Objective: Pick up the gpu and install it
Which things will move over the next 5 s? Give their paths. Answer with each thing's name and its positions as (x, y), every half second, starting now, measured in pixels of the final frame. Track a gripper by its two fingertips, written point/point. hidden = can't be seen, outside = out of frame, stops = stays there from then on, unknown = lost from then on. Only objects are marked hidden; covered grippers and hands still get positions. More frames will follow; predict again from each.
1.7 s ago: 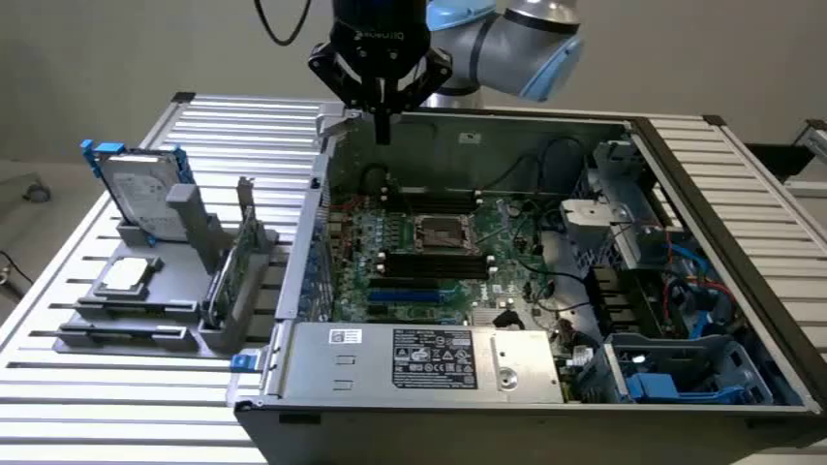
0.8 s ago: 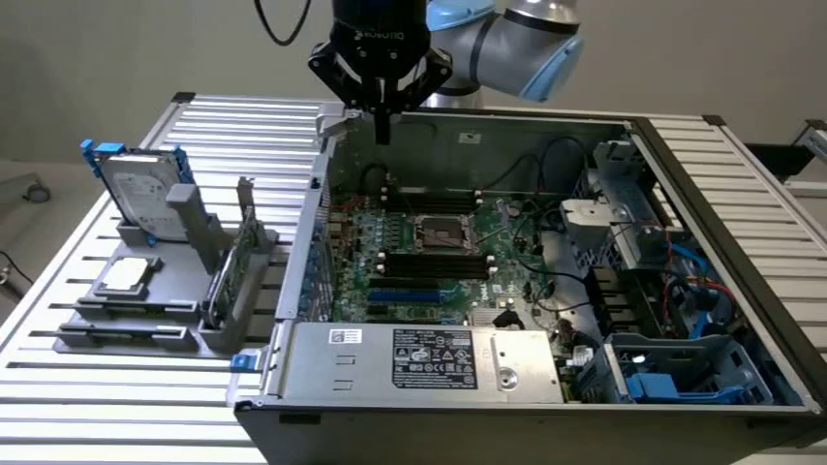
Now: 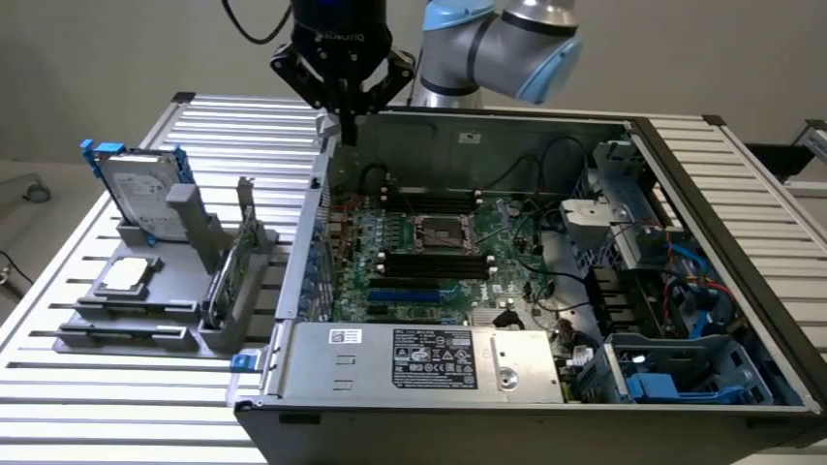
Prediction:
gripper: (350, 140)/(349, 140) (328, 143)/(328, 143) (306, 145)/(306, 145) (285, 148)/(284, 148) (263, 150)/(262, 150) (241, 154)/(241, 154) (225, 159)/(225, 159) (220, 167)/(219, 167) (215, 172)/(214, 172) stops

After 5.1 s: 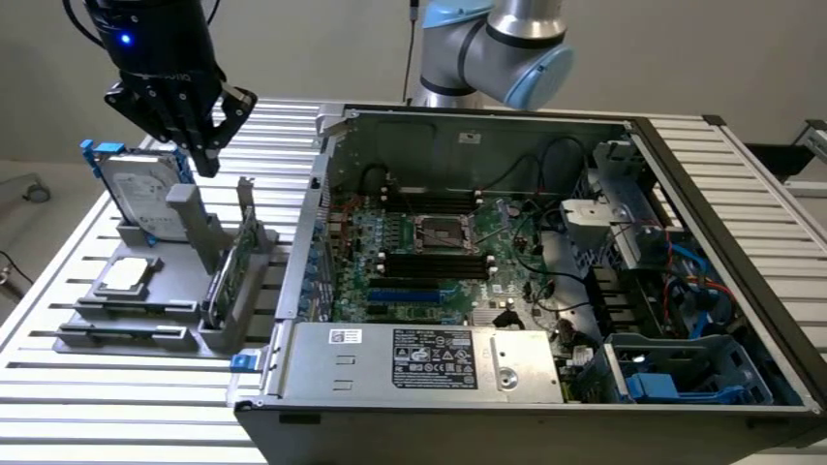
gripper: (212, 174)/(211, 174) (211, 174)/(211, 174) (217, 177)/(198, 176) (222, 188)/(190, 186) (222, 200)/(190, 198) (223, 211)/(191, 209) (224, 219)/(193, 217) (227, 225)/(196, 223) (229, 231)/(199, 229) (231, 236)/(201, 234) (234, 242)/(204, 240)

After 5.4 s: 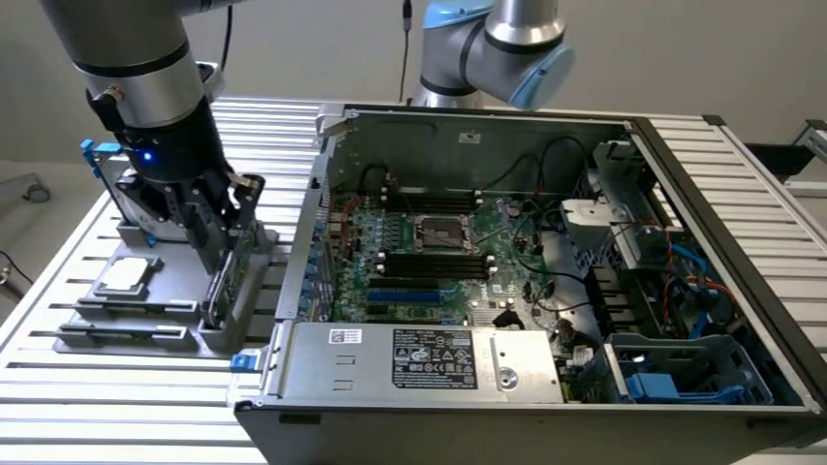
gripper: (235, 246)/(206, 244) (237, 251)/(209, 249) (240, 255)/(211, 253) (242, 258)/(214, 256) (245, 261)/(217, 259) (245, 263)/(217, 261) (245, 263)/(218, 261) (244, 264)/(217, 262) (244, 264)/(217, 262) (238, 264)/(224, 263) (238, 264)/(224, 263)

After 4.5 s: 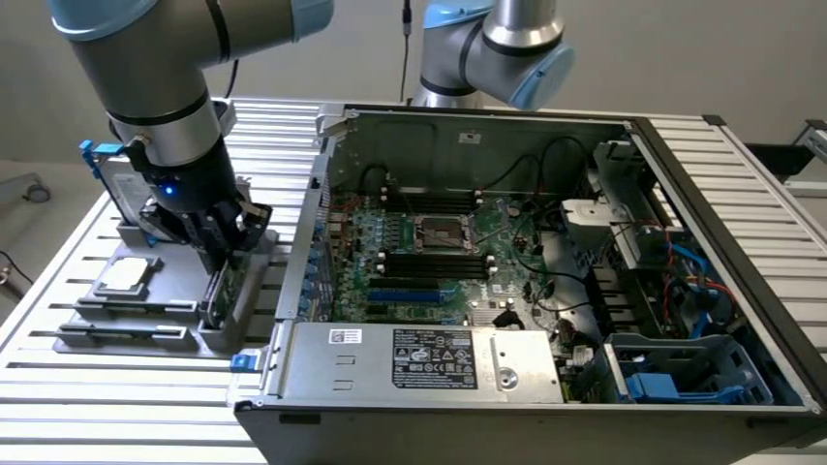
graphics card: (230, 269) (230, 268) (228, 264) (225, 256) (220, 247) (215, 235) (209, 222) (210, 209) (218, 194) (234, 180) (250, 164)
gripper: (238, 264)/(224, 263) (238, 264)/(224, 263) (236, 259)/(222, 258) (233, 251)/(219, 250) (228, 239)/(213, 238) (223, 226)/(207, 224) (217, 211)/(201, 209) (214, 195)/(198, 194) (228, 177)/(210, 176) (244, 158)/(226, 157) (262, 139)/(243, 137)

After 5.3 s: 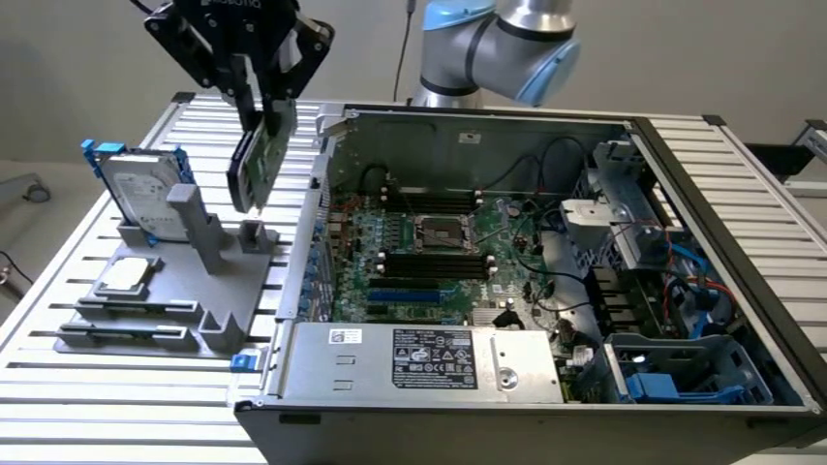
graphics card: (260, 155) (284, 154) (308, 155) (332, 161) (357, 168) (385, 176) (402, 183) (417, 189) (432, 195) (438, 198) (441, 200)
gripper: (274, 129)/(255, 127) (298, 127)/(279, 125) (324, 129)/(305, 127) (349, 137)/(331, 135) (374, 145)/(356, 144) (398, 153)/(381, 151) (421, 160)/(403, 158) (437, 167)/(421, 165) (442, 174)/(426, 172) (445, 180)/(429, 179) (450, 184)/(434, 183)

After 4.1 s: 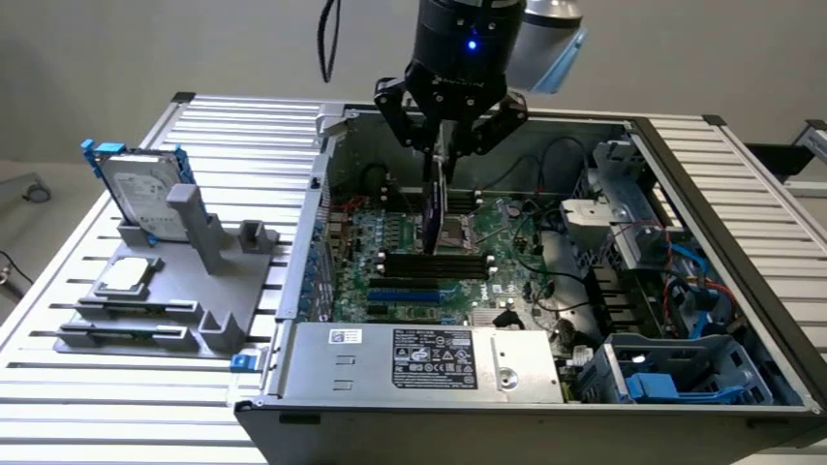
gripper: (443, 175)/(426, 173) (446, 181)/(430, 180) (451, 185)/(436, 184) stops

